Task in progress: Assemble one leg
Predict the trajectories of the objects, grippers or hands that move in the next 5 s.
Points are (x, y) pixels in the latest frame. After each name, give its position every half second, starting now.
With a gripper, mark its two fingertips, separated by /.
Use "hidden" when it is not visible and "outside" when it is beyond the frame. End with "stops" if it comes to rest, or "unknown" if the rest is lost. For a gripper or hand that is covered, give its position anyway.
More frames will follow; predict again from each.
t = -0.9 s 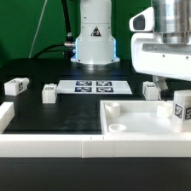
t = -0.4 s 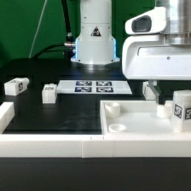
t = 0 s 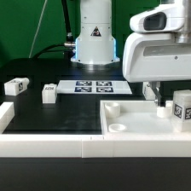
gripper: (164, 105)/outside (168, 106)/outside (174, 105)/outside (173, 103)/(189, 105) (176, 102)/(188, 106) (180, 101)/(185, 106) (179, 99)/(189, 110) (174, 100)/outside (171, 100)/outside (166, 104)/outside (166, 106)/outside

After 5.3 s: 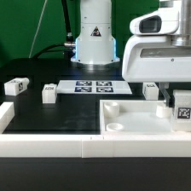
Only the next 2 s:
white table leg with tags: (183, 111) (174, 110) (170, 110) (166, 110) (164, 110)
white square tabletop: (147, 120) (142, 119) (139, 118) (137, 118) (135, 117)
gripper: (173, 106)/outside (167, 105)/(185, 106) (157, 104)/(173, 107) (148, 104)/(182, 109) (147, 104)/(183, 110)

